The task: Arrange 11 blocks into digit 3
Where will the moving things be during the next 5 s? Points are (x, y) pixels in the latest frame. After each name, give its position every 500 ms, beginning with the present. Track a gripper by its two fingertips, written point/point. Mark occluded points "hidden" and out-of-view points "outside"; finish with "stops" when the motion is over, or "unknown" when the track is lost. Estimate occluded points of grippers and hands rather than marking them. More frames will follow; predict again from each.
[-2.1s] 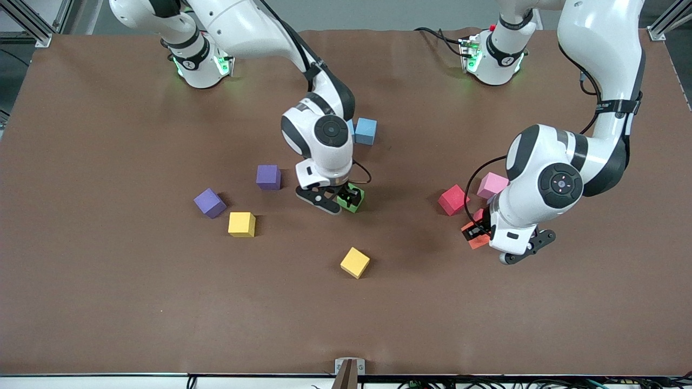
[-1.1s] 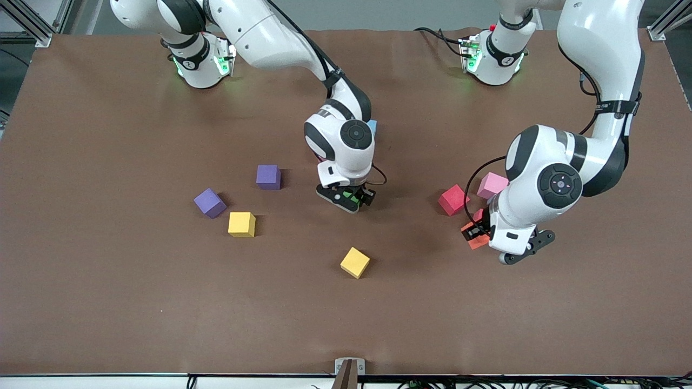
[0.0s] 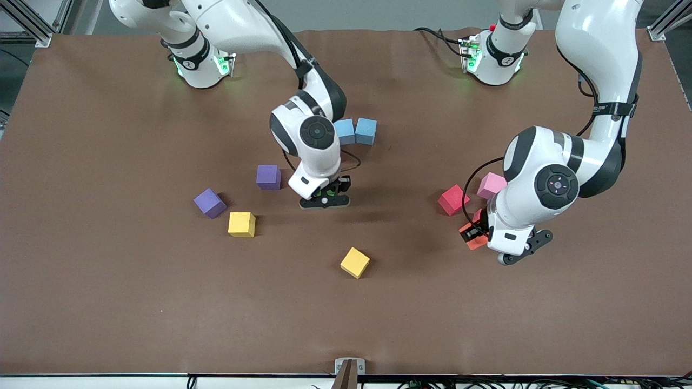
green cube: (328, 193) (323, 181) (325, 176) (327, 174) stops
orange cube: (475, 236) (475, 236) (475, 236) (475, 236) (474, 236) (472, 237) (460, 237) (455, 237) (453, 237) stops
robot's left gripper: (468, 235)/(484, 225) (467, 235)/(484, 225) (467, 236)/(484, 225) (467, 236)/(483, 226) (467, 236)/(483, 226) (465, 239)/(480, 226) (453, 243)/(463, 227) (449, 244)/(456, 226) (450, 245)/(455, 226) (449, 247)/(448, 228) (449, 247)/(447, 227)
robot's right gripper: (318, 196)/(335, 194) (313, 183)/(330, 182) (318, 179)/(334, 177) (319, 175)/(335, 174) stops

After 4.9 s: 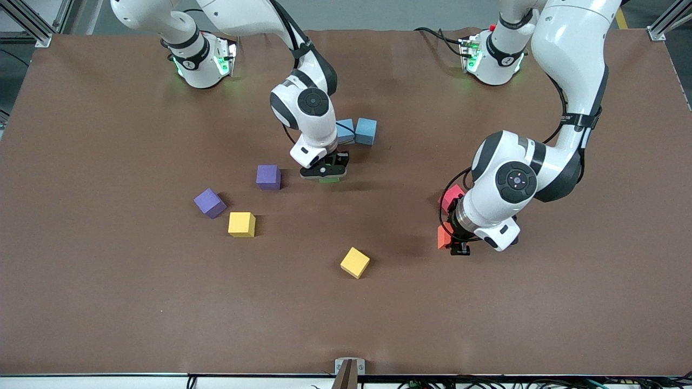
orange cube: (449, 237) (448, 238) (439, 235) (413, 219) (382, 203) (361, 192) (353, 183) (352, 179) (351, 175) stops
robot's left gripper: (449, 247)/(447, 227) (449, 249)/(447, 229) (439, 245)/(438, 225) (412, 228)/(409, 209) (379, 211)/(375, 194) (358, 198)/(355, 182) (350, 188)/(348, 172) (350, 187)/(347, 172) (348, 183)/(345, 167) stops
robot's right gripper: (320, 172)/(336, 171) (314, 171)/(341, 169) (312, 171)/(340, 170) (290, 167)/(320, 166) (233, 177)/(265, 182) (177, 183)/(209, 193) (134, 187)/(168, 193) (117, 185)/(154, 192) stops

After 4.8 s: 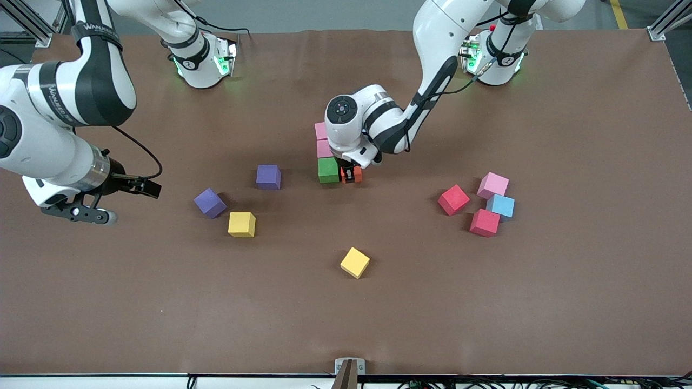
robot's left gripper: (348, 178)/(346, 163) (348, 178)/(346, 163) (347, 178)/(345, 163) (346, 177)/(344, 162) (348, 179)/(344, 155) (351, 176)/(347, 151) (359, 173)/(355, 147) (402, 181)/(400, 152) (451, 192)/(460, 163) (469, 200)/(483, 177) (462, 203)/(479, 182)
robot's right gripper: (119, 187)/(156, 194) (120, 188)/(156, 195) (120, 192)/(157, 199) (123, 195)/(160, 201) (125, 197)/(161, 203) (127, 200)/(164, 205) (113, 213)/(152, 219) (143, 232)/(181, 236) (148, 231)/(185, 234) (153, 222)/(188, 226) (141, 205)/(170, 219)

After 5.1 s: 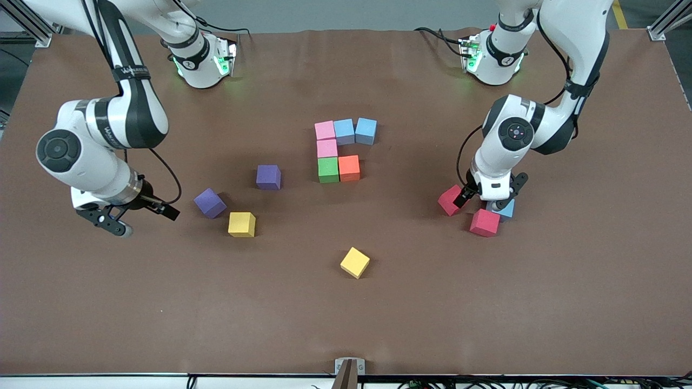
red cube: (453, 200) (453, 200) (452, 201) (442, 200) (411, 185) (392, 181) (379, 178) (372, 172) stops
purple cube: (210, 203) (210, 203) (210, 203) (210, 203) (210, 203) (210, 203) (212, 203) (220, 202) (214, 194) (240, 189) (274, 198)
robot's left gripper: (459, 204)/(476, 184) (450, 210)/(467, 191) (444, 213)/(460, 195) (438, 209)/(447, 196) (407, 192)/(407, 177) (393, 190)/(390, 174) (379, 187)/(376, 172) (372, 181)/(369, 166) (370, 179)/(367, 164) (369, 179)/(367, 163) (371, 179)/(367, 154)
robot's right gripper: (146, 202)/(173, 217) (160, 196)/(184, 211) (174, 194)/(196, 210) (184, 198)/(205, 212) (189, 201)/(210, 215) (193, 202)/(210, 214) (198, 202)/(214, 213) (208, 204)/(223, 210) (203, 198)/(221, 198) (231, 193)/(251, 190) (266, 202)/(285, 197)

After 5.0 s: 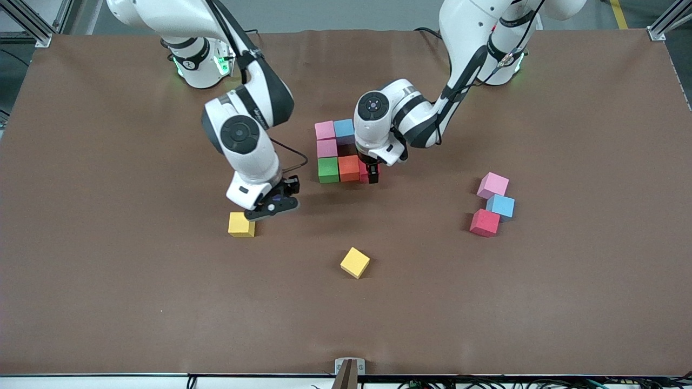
purple cube: (277, 199) (307, 202) (319, 200) (327, 198) (330, 197) stops
robot's left gripper: (371, 178)/(368, 154) (389, 177)/(388, 150) (452, 213)/(450, 182) (480, 236)/(478, 206) (478, 238)/(481, 210) (480, 230)/(486, 203) (485, 235)/(492, 208) (490, 239)/(495, 212) (485, 241)/(491, 215) (482, 242)/(490, 217) (483, 239)/(488, 224)
robot's right gripper: (269, 203)/(288, 198) (295, 209)/(313, 203) (304, 207)/(321, 202) (317, 200)/(334, 195) stops

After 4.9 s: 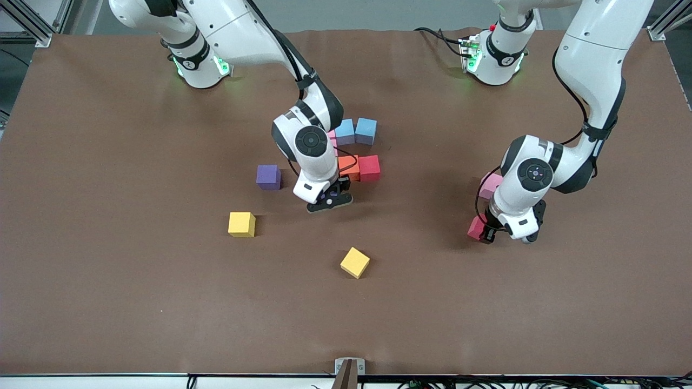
red cube: (482, 228) (490, 232) (499, 237) (503, 240) (505, 242) stops
robot's left gripper: (483, 238)/(488, 223) (493, 243)/(497, 228) (506, 245)/(509, 228) (508, 251)/(511, 234) (509, 254)/(512, 237) stops

